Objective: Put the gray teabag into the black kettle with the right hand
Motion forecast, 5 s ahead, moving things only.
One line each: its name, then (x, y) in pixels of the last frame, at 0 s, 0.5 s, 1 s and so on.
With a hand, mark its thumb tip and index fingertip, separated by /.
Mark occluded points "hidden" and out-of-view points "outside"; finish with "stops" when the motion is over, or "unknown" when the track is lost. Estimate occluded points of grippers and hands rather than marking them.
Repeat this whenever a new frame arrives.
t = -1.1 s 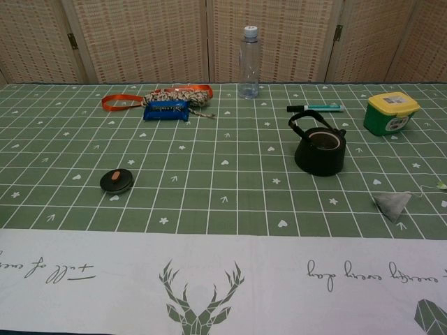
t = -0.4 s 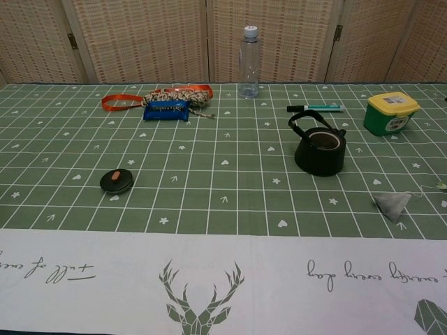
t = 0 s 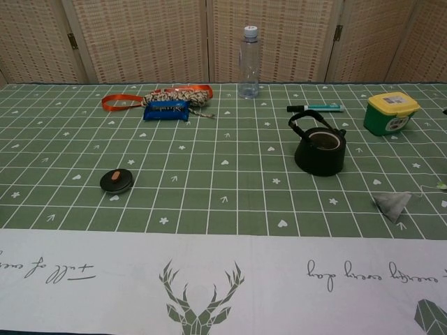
gray teabag: (393, 205) (393, 205) (393, 205) (393, 205) (393, 205) (393, 205) (393, 205) (393, 205) (378, 184) (354, 143) (338, 131)
right robot hand: outside outside outside (445, 191)/(440, 179) (442, 190)/(441, 183) (440, 188)/(441, 184) (436, 181)/(437, 178) (426, 156)/(427, 152) (407, 104)/(409, 99) (387, 48)/(390, 42) (359, 39)/(361, 33)

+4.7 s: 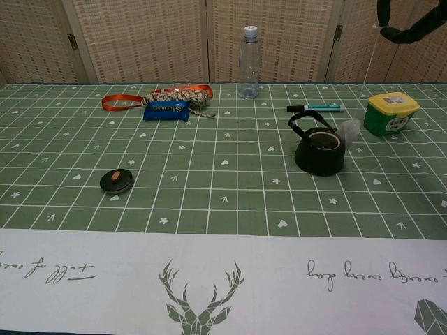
gray teabag: (348, 133) (333, 130) (327, 138) (326, 141) (326, 141) (326, 141) (326, 141) (326, 141) (326, 141) (325, 144) (324, 148)
right robot hand: (381, 31)/(383, 25) (348, 42)/(349, 37) (336, 62)/(337, 57) (368, 108)/(369, 103) (411, 180)/(371, 119) (407, 167)/(362, 111) (390, 158)/(349, 115) (362, 161)/(331, 133) (352, 161)/(325, 136) (346, 167)/(321, 144) (358, 158)/(332, 135)

